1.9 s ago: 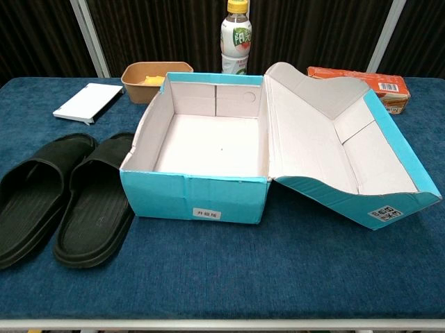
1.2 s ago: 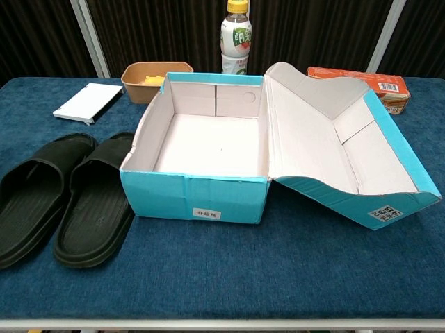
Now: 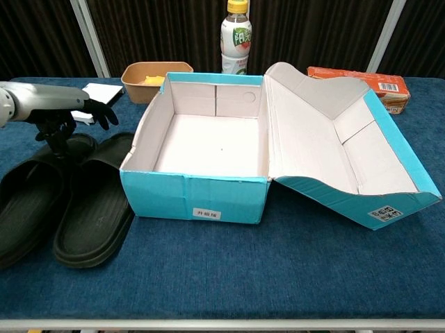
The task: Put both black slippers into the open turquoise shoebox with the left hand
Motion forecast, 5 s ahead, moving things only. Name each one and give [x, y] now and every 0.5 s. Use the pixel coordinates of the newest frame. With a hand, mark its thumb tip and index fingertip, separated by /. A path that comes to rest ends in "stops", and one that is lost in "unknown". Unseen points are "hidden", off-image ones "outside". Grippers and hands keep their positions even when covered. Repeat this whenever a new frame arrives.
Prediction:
black slipper: [99, 200] [99, 200] [101, 196] [79, 143] [104, 81] [176, 58] [219, 95] [230, 113] [236, 127] [236, 137] [233, 136]
five-fingered robot hand: [80, 170]/[118, 123] [85, 175]/[127, 143] [90, 167]/[114, 144] [63, 116]/[78, 88] [85, 65]/[97, 35] [157, 51]/[167, 19] [197, 83]/[209, 51] [209, 106]/[218, 70] [217, 126]/[222, 89] [216, 137]/[224, 96] [215, 128]/[226, 72]

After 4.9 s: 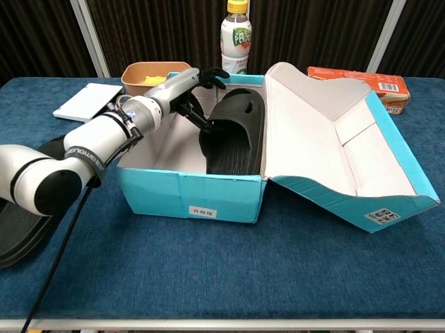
black slipper: [37, 198] [37, 198] [37, 198] [37, 198] [35, 196] [47, 131] [91, 46] [170, 60] [184, 93] [188, 122] [192, 128]
five-fingered robot hand: [216, 131]/[229, 76] [210, 117]/[213, 57] [102, 99]/[115, 38] [46, 140]/[71, 82] [33, 176]/[58, 136] [37, 122]/[53, 89] [75, 46]/[83, 8] [153, 58]/[163, 17] [167, 90]/[178, 49] [173, 122]/[186, 87] [175, 130]/[188, 95]

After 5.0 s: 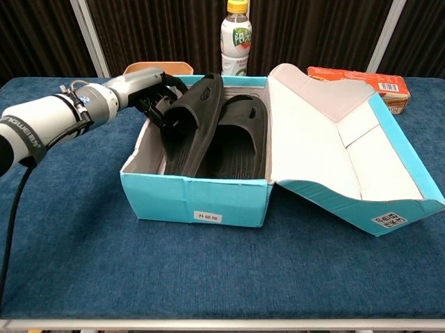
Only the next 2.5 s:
five-fingered robot hand: [175, 130]/[188, 95] [171, 116]/[192, 70] [181, 106]/[206, 68] [197, 108]/[221, 92] [162, 94]/[179, 73] [95, 56]/[107, 19]

